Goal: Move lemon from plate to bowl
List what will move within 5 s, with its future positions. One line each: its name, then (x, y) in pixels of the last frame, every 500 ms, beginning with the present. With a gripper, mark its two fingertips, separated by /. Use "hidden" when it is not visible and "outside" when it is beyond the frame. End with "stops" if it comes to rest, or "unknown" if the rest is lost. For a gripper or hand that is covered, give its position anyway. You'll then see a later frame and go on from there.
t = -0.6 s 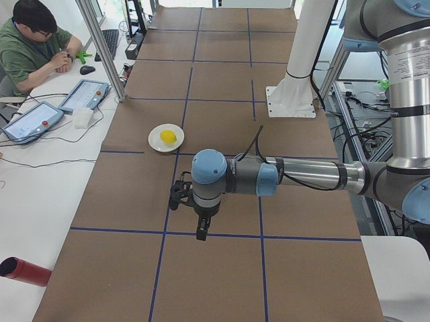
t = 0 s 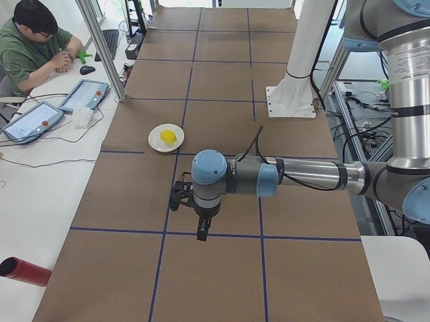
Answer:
yellow lemon: (168, 136) hidden hidden hidden (168, 136) (168, 136) (168, 136) (167, 136) (166, 133) (167, 130) (190, 149)
black robot gripper: (202, 240)/(204, 229) (181, 210)/(184, 200) (161, 180)/(165, 170) (157, 153)/(161, 146) (155, 135)/(159, 130) (158, 139)/(162, 134) (160, 140)/(163, 135) (161, 142)/(164, 136) (161, 139)/(164, 133) (164, 138)/(166, 131) (187, 158)/(189, 150)

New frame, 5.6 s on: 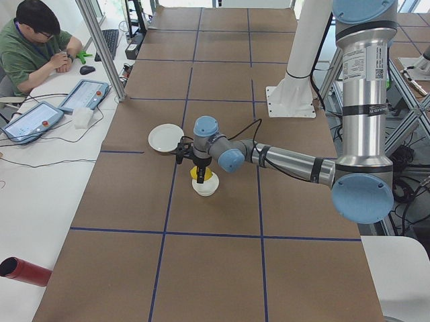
yellow lemon: (201, 173) (204, 180) (205, 182) (206, 184) (207, 184) hidden hidden hidden hidden hidden hidden
black robot gripper: (200, 183)/(202, 174) (203, 189)/(205, 180) (204, 190)/(206, 181) (205, 190)/(206, 181) (206, 188)/(207, 179) (204, 209)/(206, 199) (202, 230)/(204, 219) (201, 248)/(203, 236) stops

